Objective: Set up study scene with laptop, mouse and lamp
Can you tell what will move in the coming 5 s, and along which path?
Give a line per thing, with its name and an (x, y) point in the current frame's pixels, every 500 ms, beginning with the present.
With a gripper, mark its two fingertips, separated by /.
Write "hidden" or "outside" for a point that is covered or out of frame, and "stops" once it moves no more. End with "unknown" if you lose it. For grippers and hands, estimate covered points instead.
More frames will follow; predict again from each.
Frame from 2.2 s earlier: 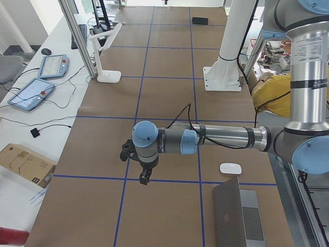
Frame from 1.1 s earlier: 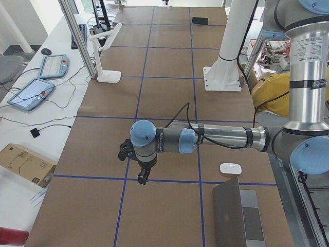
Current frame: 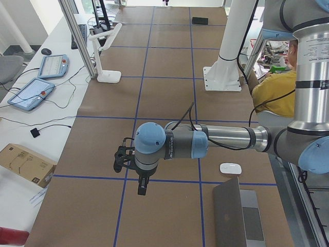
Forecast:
grey laptop: (236, 219) (236, 219) (236, 219) (236, 219) (236, 219) (236, 219) (236, 219) (236, 219) (235, 219) (234, 219) (227, 217)
robot's left gripper: (142, 190)/(146, 168) (166, 206)/(159, 183) (210, 222)/(193, 203) (243, 221)/(223, 210) (253, 217)/(233, 211) (256, 218)/(236, 213) (256, 218)/(236, 214) (255, 219)/(237, 216) (247, 218)/(241, 217) (241, 220)/(241, 220) (232, 217)/(231, 217)

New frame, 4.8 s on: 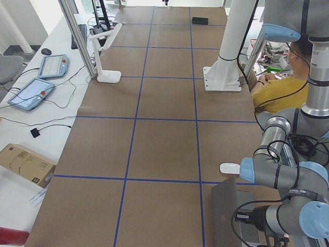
grey laptop: (233, 219) (220, 215) (196, 203) (173, 186) (157, 157) (141, 129) (138, 108) (144, 100) (150, 93) (150, 91) (148, 90)
robot's left gripper: (237, 219)/(236, 219) (228, 215)/(227, 215) (209, 200)/(208, 200) (173, 168)/(172, 168) (140, 133)/(139, 132) (129, 102)/(128, 102) (127, 78)/(126, 77) (136, 67)/(136, 67) (143, 66)/(142, 66) (142, 66)/(141, 66) (136, 67)/(135, 67)

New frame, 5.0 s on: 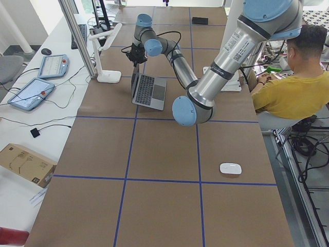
robot's left gripper: (135, 67)/(135, 67) (131, 68)/(131, 68) (132, 71)/(131, 71) (136, 72)/(128, 70) (139, 68)/(125, 64) (149, 74)/(138, 66) (151, 101)/(143, 89) (148, 142)/(144, 126) (148, 163)/(144, 146) (148, 168)/(144, 151) (147, 178)/(146, 159)
robot's right gripper: (168, 6)/(166, 2) (168, 6)/(166, 2) (168, 6)/(166, 2) (168, 6)/(166, 2) (168, 6)/(166, 2) (169, 6)/(166, 2) (170, 6)/(168, 2) (171, 3)/outside outside outside outside

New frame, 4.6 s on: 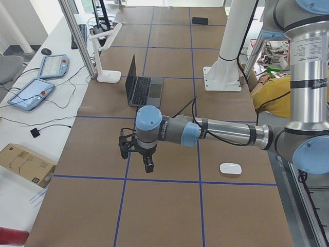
robot's left gripper: (147, 170)/(144, 152) (148, 179)/(146, 160) (150, 181)/(148, 162) stops
robot's right gripper: outside outside (172, 2)/(180, 0) (179, 6)/(188, 5) (188, 9)/(196, 7) (192, 13)/(199, 10) (192, 16)/(199, 12) (193, 17)/(200, 13) (195, 17)/(201, 14) (196, 17)/(200, 15) (195, 16)/(196, 16)

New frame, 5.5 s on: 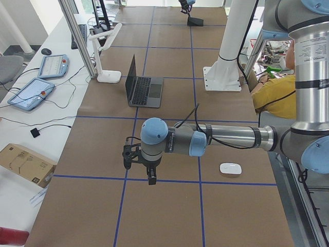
black mouse pad: (195, 22) (181, 26) (168, 31) (161, 39) (157, 46) (156, 51) (155, 57) (155, 63) stops
robot's right gripper: (192, 16)/(192, 16) (179, 17)/(179, 17) (167, 22)/(167, 22) (158, 30)/(158, 30) (155, 36)/(155, 36) (151, 46)/(151, 46) (150, 56)/(150, 56) (151, 55)/(151, 55) (151, 55)/(151, 55) (147, 53)/(147, 53) (148, 55)/(148, 55)

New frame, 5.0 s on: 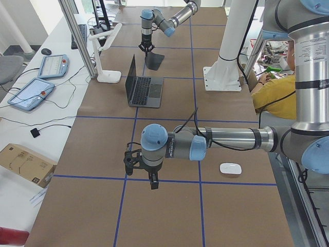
robot's left gripper: (153, 185)/(151, 166) (153, 186)/(151, 167) (154, 187)/(151, 167) (154, 187)/(151, 167) (154, 187)/(151, 167) (153, 186)/(150, 167) (151, 185)/(149, 165) (149, 181)/(148, 162) (143, 172)/(145, 154) (149, 165)/(153, 147) (171, 158)/(175, 140)
robot's right gripper: (148, 56)/(148, 56) (149, 61)/(150, 61) (147, 63)/(147, 63) (146, 63)/(146, 63) (146, 63)/(146, 63) (142, 61)/(149, 62) (140, 55)/(150, 56) (141, 47)/(149, 45) (144, 33)/(149, 29) (151, 19)/(153, 14) (161, 11)/(161, 7)

